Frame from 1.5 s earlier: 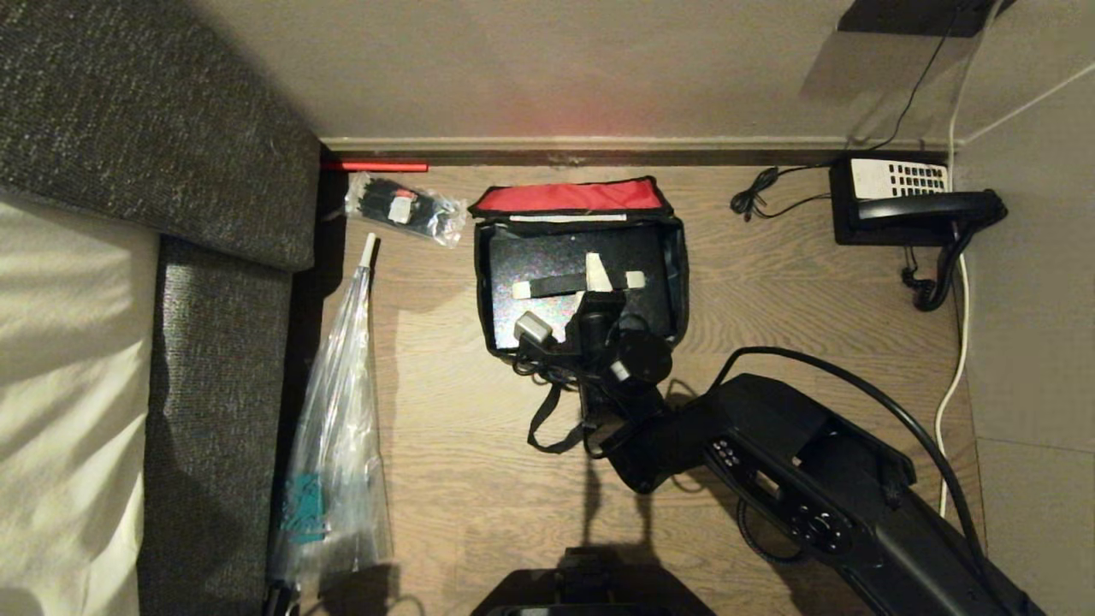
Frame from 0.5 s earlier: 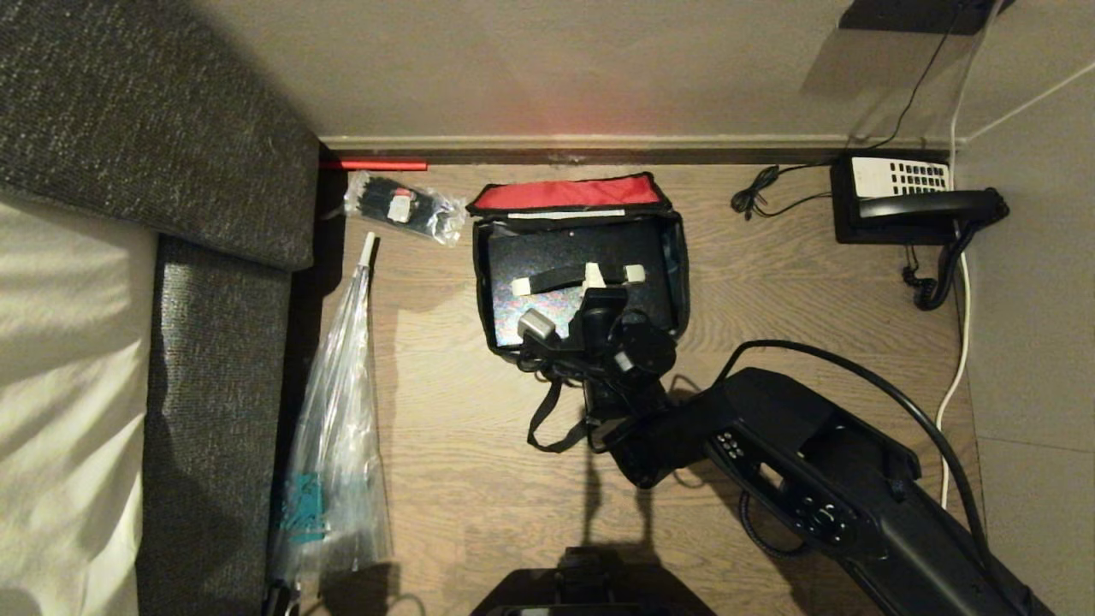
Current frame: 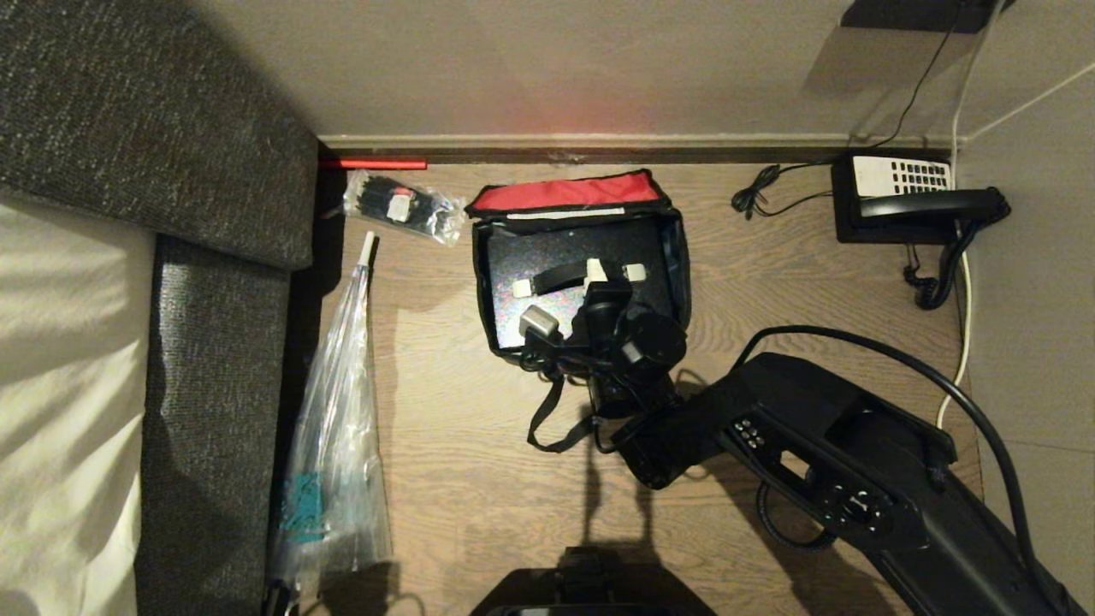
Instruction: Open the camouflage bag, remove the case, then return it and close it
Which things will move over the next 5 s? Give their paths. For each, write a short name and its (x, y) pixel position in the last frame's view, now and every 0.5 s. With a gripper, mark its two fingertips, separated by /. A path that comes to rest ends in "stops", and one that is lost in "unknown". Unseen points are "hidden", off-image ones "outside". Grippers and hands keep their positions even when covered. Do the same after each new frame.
black fabric bag with red lid: (580, 274) (583, 272) (586, 270) (589, 268) (594, 265) (599, 262) (595, 263) stops
black metal case with handle: (580, 286) (584, 282) (587, 279) (591, 275) (595, 270) (599, 266) (595, 266) stops
robot's right gripper: (587, 259)/(588, 256) (587, 249)/(588, 246) (593, 239)/(594, 236) (601, 234)/(603, 231) (610, 224)/(612, 221) (608, 221)/(610, 218) (602, 221)/(603, 218) stops

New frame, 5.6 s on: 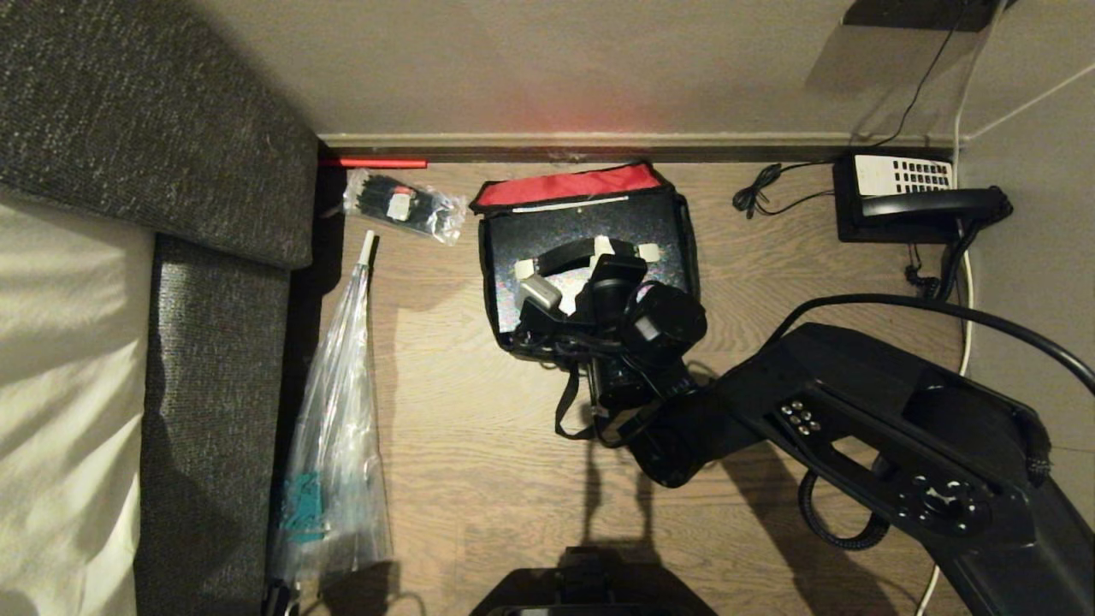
black fabric bag with red lid: (587, 265) (582, 272) (583, 284) stops
black metal case with handle: (587, 270) (580, 282) (581, 296) stops
robot's right gripper: (596, 227)/(598, 223) (588, 242)/(589, 239) (590, 265)/(592, 262) (589, 282)/(591, 277) (582, 300)/(598, 269) (577, 318)/(596, 278) (576, 322)/(594, 281) (576, 319)/(595, 276) (574, 308)/(594, 265) (574, 298)/(597, 255) (580, 290)/(605, 249)

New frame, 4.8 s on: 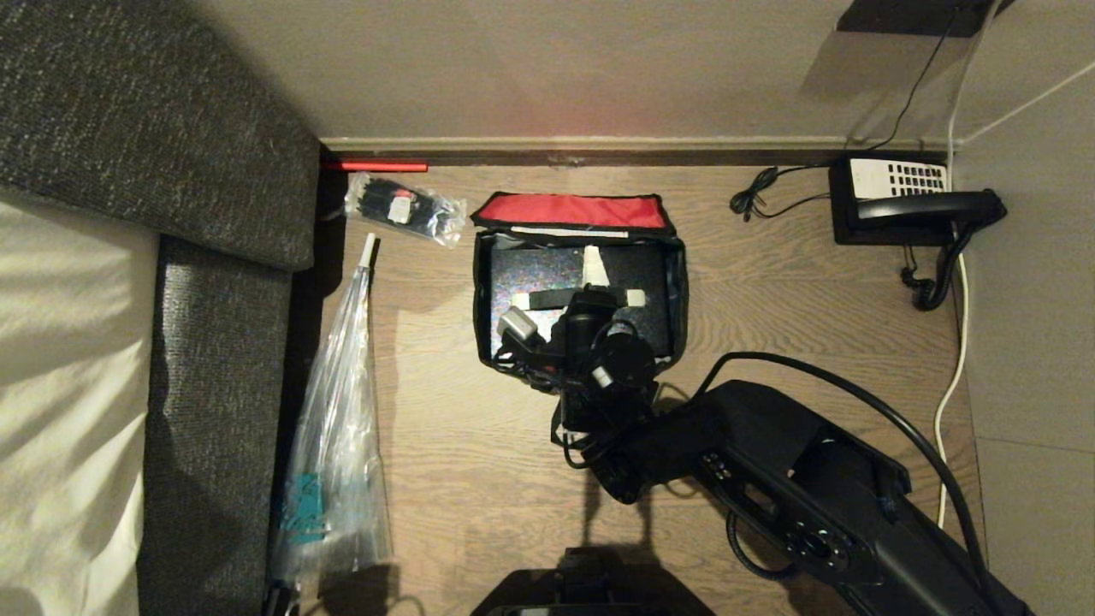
robot's right gripper: (578, 292)/(602, 251) (582, 291)/(607, 251) (585, 292)/(609, 252) (588, 291)/(612, 252) (594, 291)/(618, 252) (594, 293)/(617, 253) (596, 295)/(618, 255) (595, 296)/(618, 256) (599, 290)/(612, 267) (600, 282)/(602, 280) (596, 273)/(597, 270)

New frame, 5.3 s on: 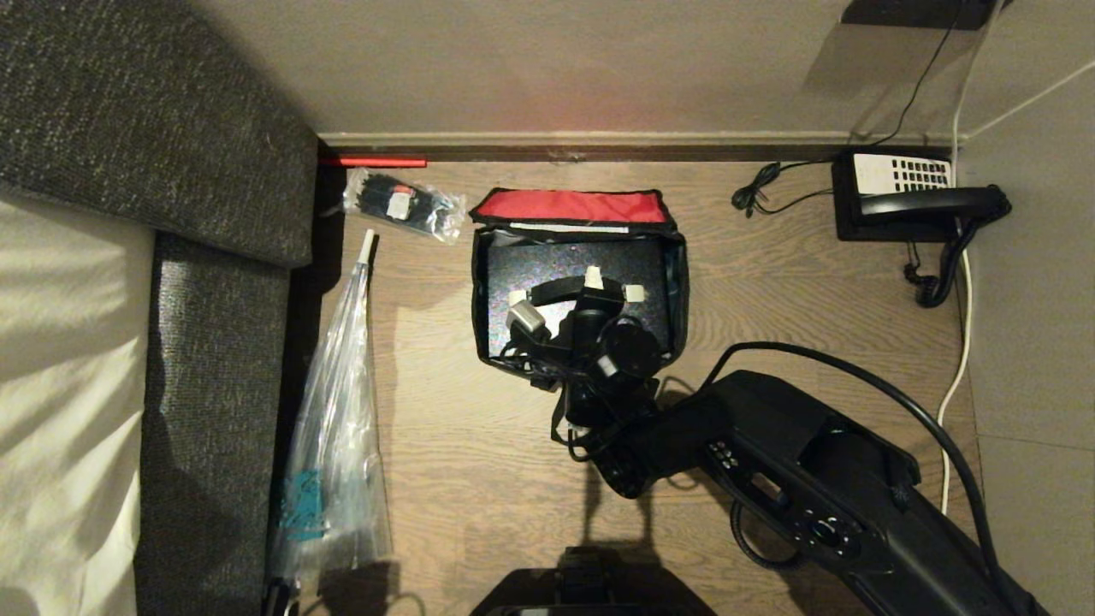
black fabric bag with red lid: (578, 287) (578, 284) (576, 281) (569, 279) (565, 275) (568, 272) (569, 270) (571, 268) (571, 266) stops
black metal case with handle: (578, 301) (577, 295) (573, 288) (564, 280) (559, 271) (569, 261) (575, 252) (582, 243) (598, 232) (638, 215) (676, 199)
robot's right gripper: (588, 265)/(590, 262) (583, 260)/(584, 256) (584, 242)/(586, 239) (576, 232)/(578, 228) (569, 215)/(571, 211) (577, 201)/(580, 197) (589, 175)/(592, 170) (591, 154)/(595, 148) (618, 147)/(623, 141) (667, 123)/(672, 117) (712, 105)/(718, 98)

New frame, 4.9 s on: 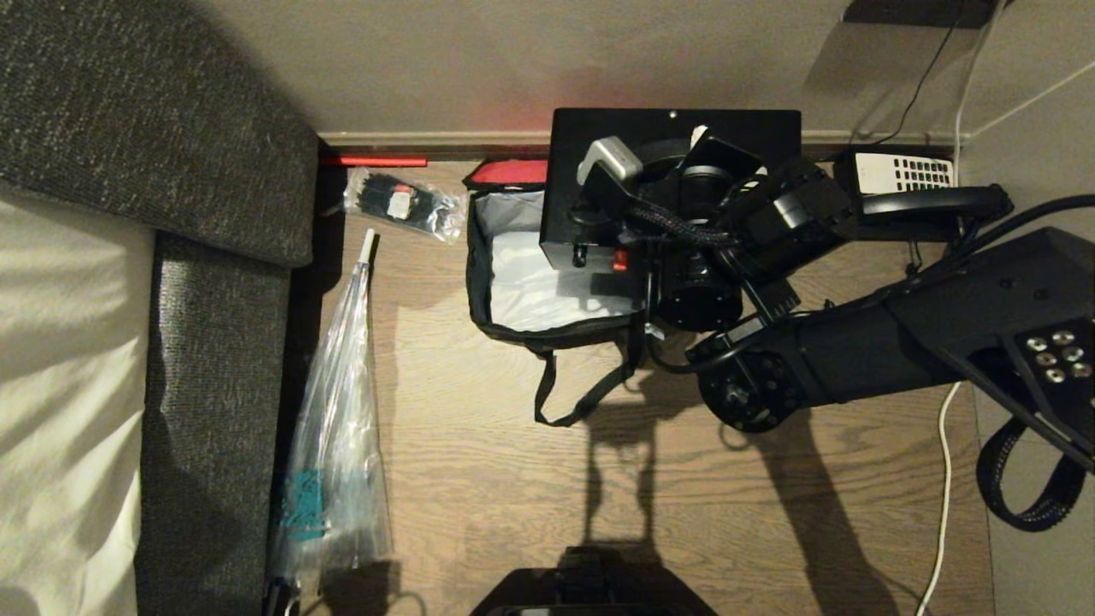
black metal case with handle: (672, 200) (703, 191) (733, 181) (764, 172) (789, 166) (798, 156) (815, 155) (830, 156) (841, 164) (842, 173) (831, 189)
robot's right gripper: (707, 107)/(712, 101) (749, 85)/(755, 78) (785, 83)/(792, 76) (824, 73)/(831, 66) (851, 68)/(857, 61) (864, 54)/(871, 47) (886, 54)/(893, 47) (920, 44)/(927, 36) (922, 64)/(930, 57) (927, 73)/(934, 66) (910, 95)/(916, 89)

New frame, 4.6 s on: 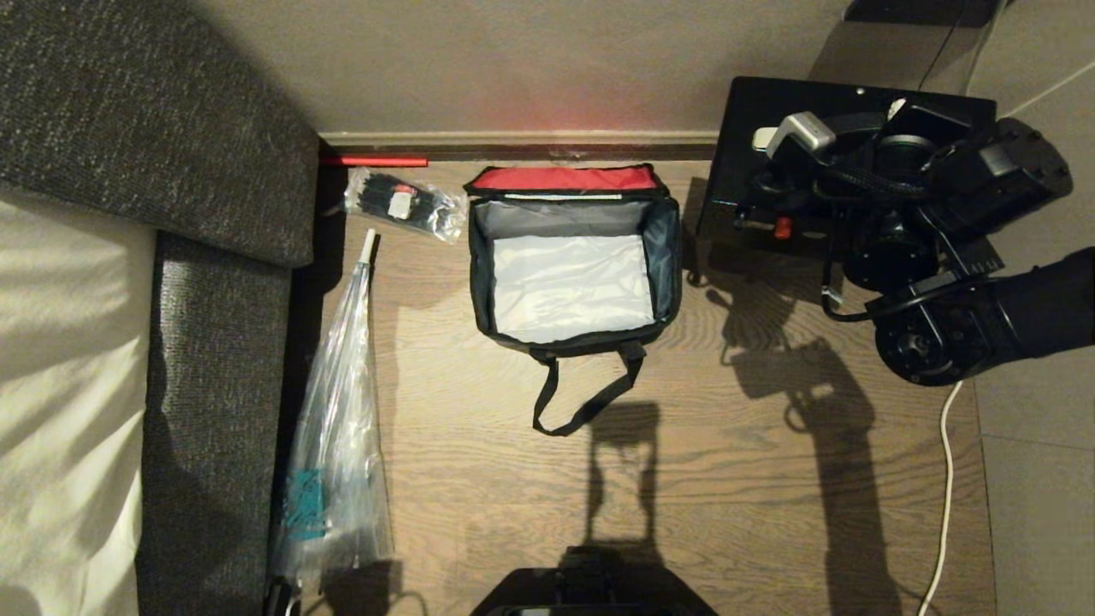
black metal case with handle: (842, 175) (829, 192) (814, 217) (804, 244) (796, 262) (793, 267) stops
robot's right gripper: (926, 77)/(932, 70) (904, 102)/(910, 95) (875, 139)/(880, 133) (857, 176)/(861, 171) (844, 207)/(848, 202) (843, 224)/(846, 220) (842, 230)/(845, 226) (837, 240)/(853, 220) (836, 259)/(868, 214) (902, 215)/(907, 210) (1070, 166)/(1073, 164)

